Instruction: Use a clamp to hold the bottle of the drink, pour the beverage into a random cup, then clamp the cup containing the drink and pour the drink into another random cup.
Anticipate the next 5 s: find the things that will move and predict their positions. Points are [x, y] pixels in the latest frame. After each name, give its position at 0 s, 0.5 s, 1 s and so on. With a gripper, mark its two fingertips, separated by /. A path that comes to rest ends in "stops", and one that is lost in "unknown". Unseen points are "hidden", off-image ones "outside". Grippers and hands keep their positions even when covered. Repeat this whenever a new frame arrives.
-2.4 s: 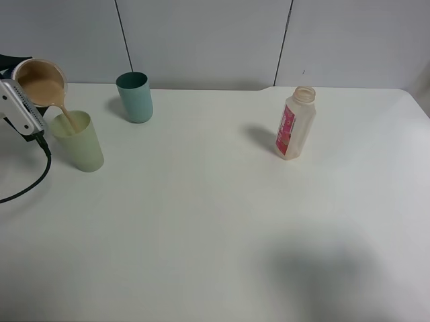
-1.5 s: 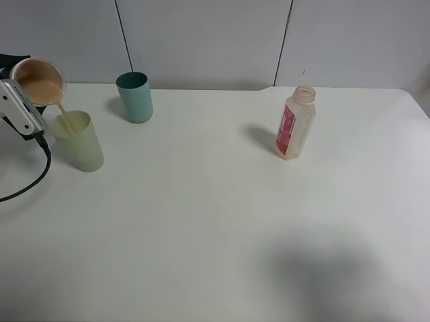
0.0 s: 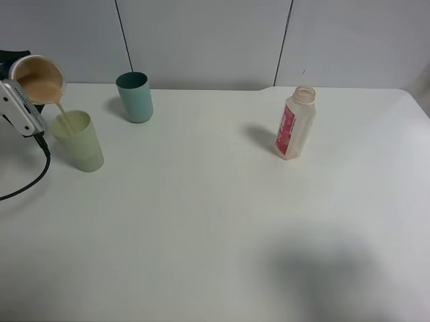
paper cup with blue sleeve: [33, 79] [32, 78] [33, 79] [32, 79] [31, 79] [31, 79] [30, 76] [30, 76] [30, 77] [28, 74] [26, 71]
black robot gripper: [30, 52]/[45, 104] [29, 51]/[44, 104] [30, 51]/[44, 105] [28, 50]/[43, 104] [28, 50]/[42, 105] [27, 48]/[41, 104] [26, 46]/[39, 102] [26, 46]/[38, 103] [27, 45]/[37, 104] [24, 41]/[35, 101] [21, 37]/[32, 99]

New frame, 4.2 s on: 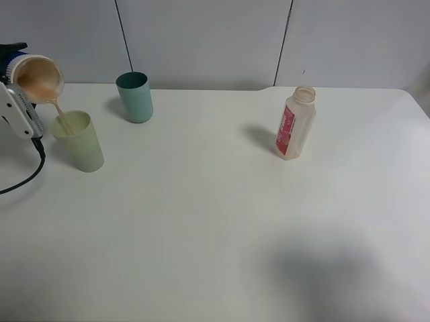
paper cup with blue sleeve: [30, 76] [27, 73] [26, 71] [27, 73] [28, 75] [29, 75] [31, 76] [33, 76] [19, 59] [8, 51] [10, 61]
black robot gripper: [26, 44]/[36, 103] [23, 39]/[34, 100] [22, 38]/[33, 99] [26, 39]/[34, 101] [29, 41]/[35, 104] [30, 41]/[34, 104] [31, 43]/[37, 104] [32, 44]/[41, 103] [15, 50]/[40, 79] [2, 56]/[38, 64] [2, 65]/[41, 71]

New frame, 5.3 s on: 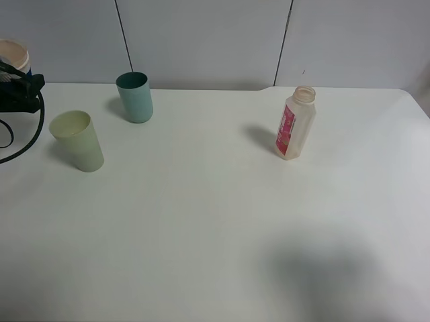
paper cup with blue sleeve: [13, 68] [9, 85] [25, 114] [30, 112] [35, 109] [39, 109] [38, 109] [38, 109] [37, 109] [38, 111] [38, 113]
black robot gripper: [3, 72]/[44, 77] [1, 88]/[39, 93] [16, 113]/[54, 120] [21, 110]/[58, 117] [25, 105]/[62, 111] [30, 105]/[67, 111] [30, 104]/[68, 110] [23, 98]/[70, 107] [14, 94]/[68, 101] [8, 95]/[64, 100] [4, 95]/[60, 98]

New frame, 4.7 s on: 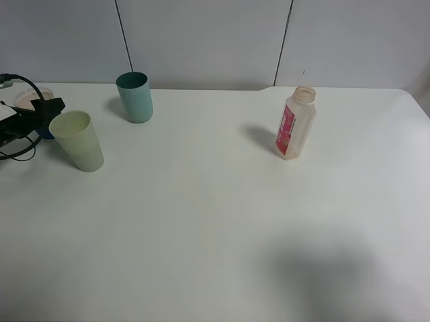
black robot gripper: [7, 97]/[63, 101] [1, 93]/[57, 95] outside outside outside [0, 3]/[12, 15] outside outside outside outside outside

